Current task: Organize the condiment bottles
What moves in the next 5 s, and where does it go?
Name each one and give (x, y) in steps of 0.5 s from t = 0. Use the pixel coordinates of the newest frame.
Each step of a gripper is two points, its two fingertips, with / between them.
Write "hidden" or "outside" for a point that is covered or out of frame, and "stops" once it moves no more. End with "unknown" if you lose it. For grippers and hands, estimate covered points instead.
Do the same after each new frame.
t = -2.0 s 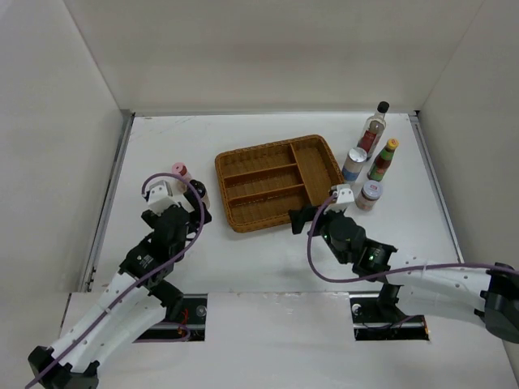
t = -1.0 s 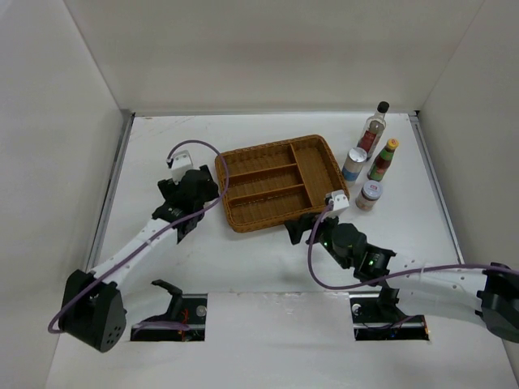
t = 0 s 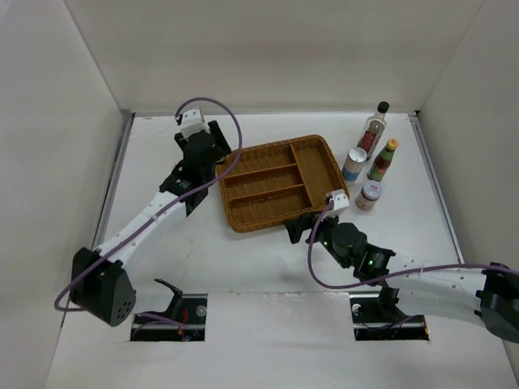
black-capped shaker: (218, 152) hidden hidden (237, 158) (237, 158) (237, 158) hidden hidden hidden (237, 158) (237, 158)
pink-capped shaker: hidden (182, 176) (182, 176) hidden hidden hidden hidden hidden hidden (244, 181) (244, 181)
robot's left gripper: (202, 142)/(220, 136) (223, 151)/(240, 148) (223, 154)/(248, 150) (174, 154)/(202, 141) (173, 175)/(193, 166) (184, 168)/(197, 162) (228, 164)/(242, 162) (236, 177)/(250, 177) (226, 180)/(255, 179) (190, 197)/(216, 188) (191, 204)/(215, 192)
robot's right gripper: (285, 219)/(308, 212) (285, 218)/(309, 212) (285, 218)/(309, 212) (286, 217)/(309, 211) (286, 217)/(309, 211) (286, 217)/(310, 211) (286, 217)/(310, 211) (293, 213)/(312, 209) (308, 195)/(316, 194) (349, 141)/(374, 150) (344, 151)/(370, 159)

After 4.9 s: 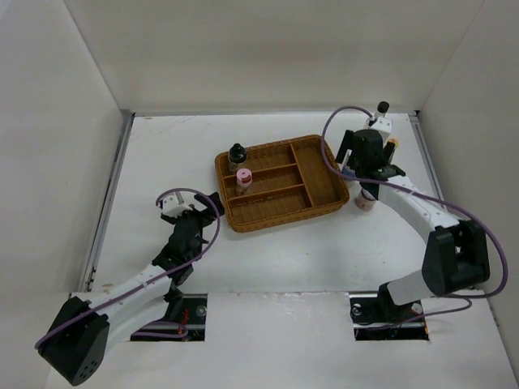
silver-lidded shaker with blue label: (354, 165) (354, 165) (295, 160) (252, 203) stops
tall clear bottle with red label: (371, 133) (371, 133) (371, 133) (371, 133) (371, 133) (371, 133) (371, 133) (372, 131) (314, 118) (285, 124) (280, 138)
robot's left gripper: (191, 203)/(215, 192) (189, 204)/(211, 191) (185, 206)/(206, 191) stops
robot's right gripper: (345, 152)/(371, 160) (350, 150)/(368, 155) (278, 154)/(298, 151) (241, 199)/(259, 190) (237, 193)/(263, 182) (359, 103)/(388, 112) (374, 107)/(395, 114) (374, 105)/(384, 107) (312, 90)/(323, 89) (279, 92)/(289, 91) (276, 120)/(286, 118)

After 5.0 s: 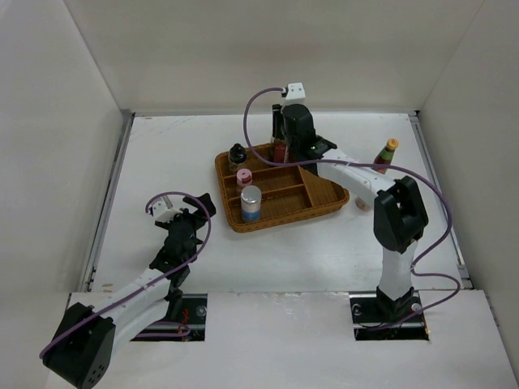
yellow-capped sauce bottle: (383, 160) (383, 160) (383, 160) (383, 160) (380, 161) (323, 164) (293, 155) (287, 167) stops
robot's right gripper: (276, 120)/(286, 118) (269, 116)/(292, 114) (371, 109)/(399, 121) (380, 139)/(403, 150) (387, 142)/(398, 147) (323, 130)/(335, 131) (291, 137)/(303, 137) (283, 153)/(294, 152) (279, 147)/(305, 145) (365, 163)/(391, 176) (357, 185)/(382, 196)

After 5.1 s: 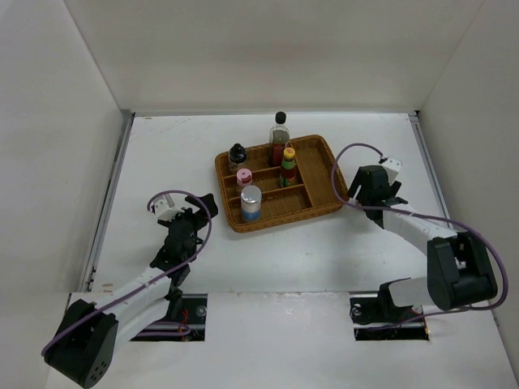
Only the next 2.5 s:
robot's left gripper: (189, 207)/(210, 194) (189, 207)/(210, 193) (187, 207)/(207, 193) (186, 212)/(207, 197) (184, 210)/(206, 194) (177, 214)/(199, 197)
robot's right gripper: (357, 189)/(379, 198) (349, 175)/(369, 181) (288, 194)/(308, 192) (282, 200)/(301, 198) (297, 171)/(325, 172) (379, 187)/(395, 207)

